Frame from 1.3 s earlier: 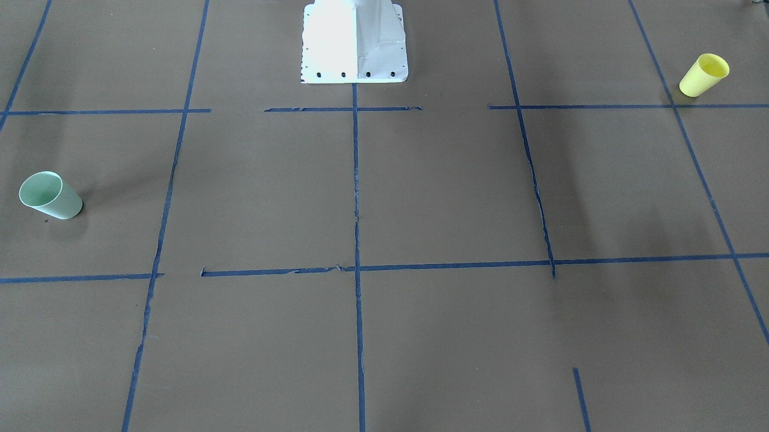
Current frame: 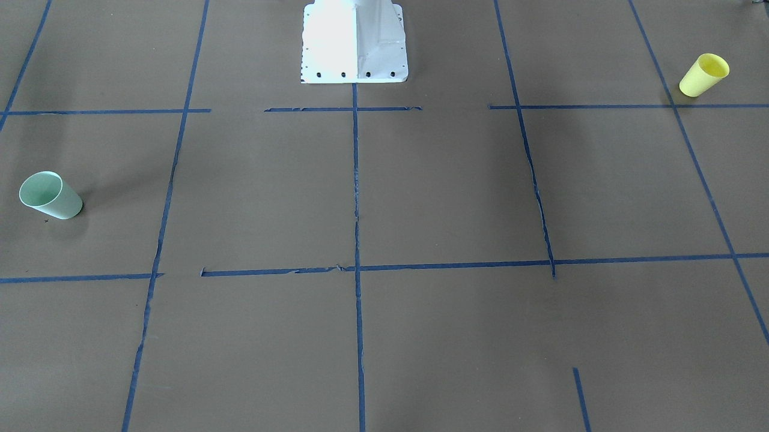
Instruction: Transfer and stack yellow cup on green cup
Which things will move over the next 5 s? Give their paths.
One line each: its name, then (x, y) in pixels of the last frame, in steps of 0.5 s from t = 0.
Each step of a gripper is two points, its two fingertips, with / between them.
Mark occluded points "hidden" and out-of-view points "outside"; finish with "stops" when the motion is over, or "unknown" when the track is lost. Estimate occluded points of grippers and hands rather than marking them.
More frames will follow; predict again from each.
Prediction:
yellow cup: (704, 76) (704, 76) (704, 76) (704, 76) (704, 76) (704, 76) (704, 76) (704, 76) (705, 75) (712, 74) (732, 73)
robot's left gripper: outside outside/(756, 125) (744, 109)/(700, 127) (721, 95)/(694, 125) (697, 70)/(692, 103) (677, 48)/(682, 76) (685, 55)/(691, 81) (691, 63)/(695, 89) (702, 66)/(707, 92) (713, 68)/(717, 90) (734, 64)/(737, 84)

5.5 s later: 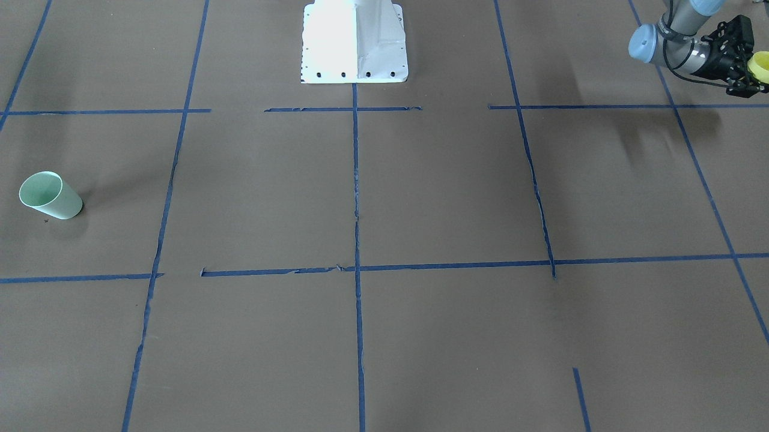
yellow cup: (753, 72) hidden hidden hidden (768, 232) (675, 231) (528, 231) (424, 249) (401, 251) (381, 252) (365, 251)
robot's left gripper: (768, 69)/outside outside outside outside outside (743, 279)/(685, 270) (537, 262)/(486, 254) (445, 276)/(399, 275) (400, 285)/(355, 285) (390, 280)/(346, 279) (387, 277)/(343, 276)
robot's right gripper: outside outside outside outside outside outside outside outside (9, 167)/outside (101, 173)/(39, 177) (190, 216)/(125, 215)

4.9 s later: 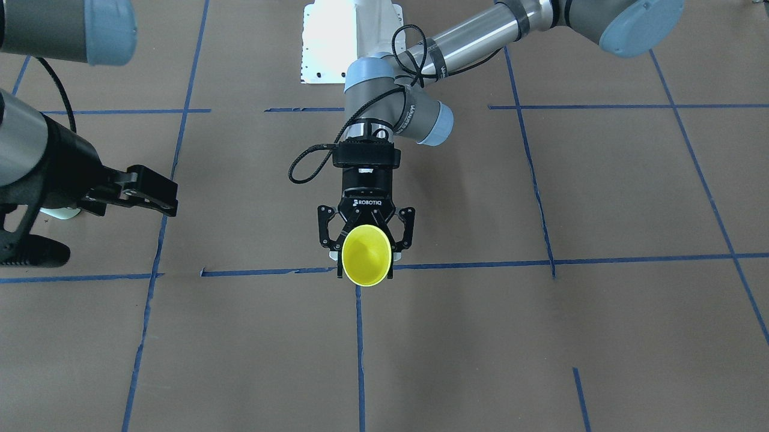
yellow cup: (367, 252) (362, 247) (358, 243) (356, 239) (356, 238) (356, 238) (355, 238) (355, 238) (352, 240) (341, 248) (331, 257)
robot's left gripper: (388, 278)/(344, 277) (386, 276)/(342, 275) (377, 267)/(335, 266) (374, 262)/(332, 261) (375, 262)/(333, 261) (375, 263)/(333, 261) (375, 263)/(333, 261) (375, 262)/(333, 261) (378, 263)/(334, 262) (386, 259)/(330, 257) (396, 261)/(342, 261)
robot's right gripper: (168, 204)/(103, 204) (251, 238)/(183, 234) (318, 251)/(251, 243) (343, 257)/(280, 250) (357, 247)/(297, 244) (355, 245)/(301, 243) (351, 244)/(305, 243) (337, 242)/(321, 242) (331, 241)/(329, 241) (333, 240)/(331, 240) (314, 247)/(311, 247)

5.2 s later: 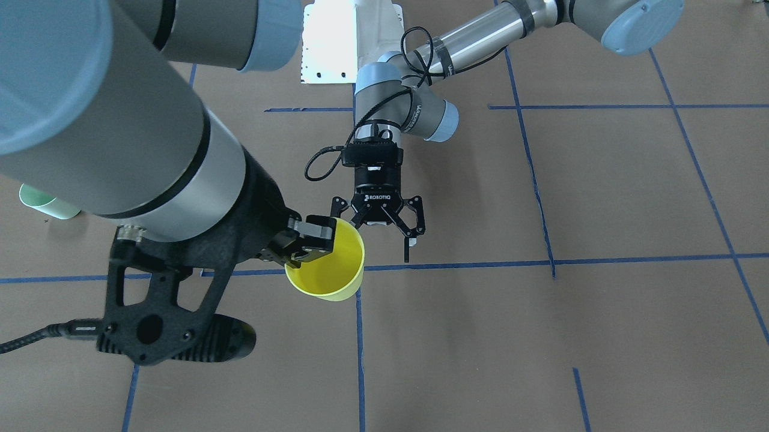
yellow cup: (327, 260) (267, 257) (202, 238) (122, 186) (43, 135) (22, 140) (23, 152) (24, 163) (25, 175) (34, 184) (41, 191)
robot's left gripper: (405, 263)/(351, 262) (444, 295)/(384, 292) (504, 311)/(442, 302) (565, 273)/(501, 266) (600, 224)/(543, 219) (603, 219)/(546, 214) (602, 219)/(545, 214) (601, 217)/(544, 212) (600, 216)/(543, 210) (600, 216)/(542, 210) (608, 216)/(552, 208)
robot's right gripper: (294, 256)/(291, 256) (222, 262)/(220, 262) (150, 217)/(148, 217) (79, 170)/(77, 171) (16, 132)/(15, 132) outside outside outside outside (13, 167)/outside outside

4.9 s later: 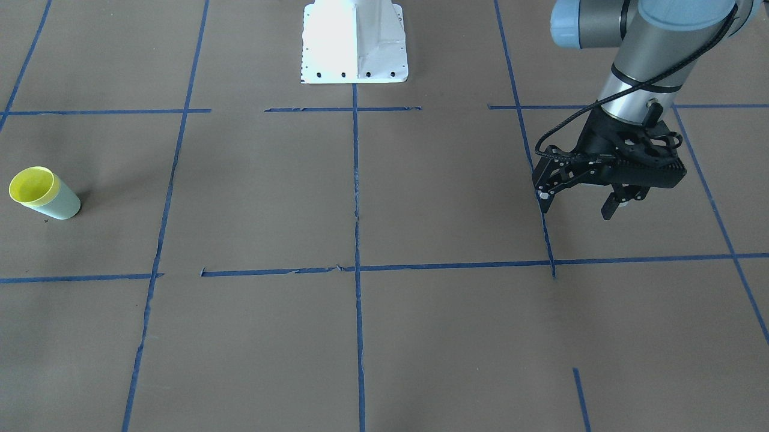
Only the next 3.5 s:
robot's left gripper: (603, 216)/(546, 209) (676, 213)/(617, 201) outside/(722, 166) outside/(759, 130) outside/(766, 125) outside outside/(766, 113) outside/(766, 112)

